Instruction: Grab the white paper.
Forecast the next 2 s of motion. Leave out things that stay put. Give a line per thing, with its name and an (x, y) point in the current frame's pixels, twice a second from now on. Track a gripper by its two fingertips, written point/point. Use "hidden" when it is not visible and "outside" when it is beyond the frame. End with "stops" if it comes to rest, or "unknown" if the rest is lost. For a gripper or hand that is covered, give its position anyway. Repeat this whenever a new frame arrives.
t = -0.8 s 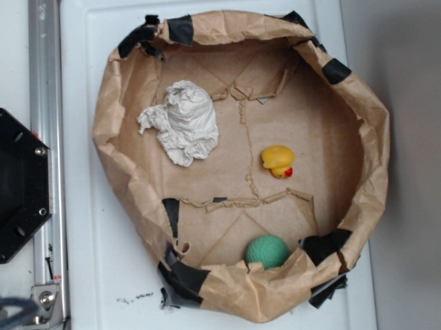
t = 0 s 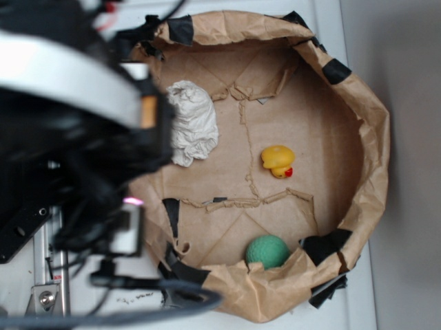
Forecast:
crumpled white paper: (183, 122) (183, 122) (187, 121) (193, 115) (198, 109)
black robot gripper: (86, 141)/(152, 141) (182, 114)/(238, 128) (172, 114)/(210, 129) (181, 107)/(214, 120) (189, 100)/(218, 111)

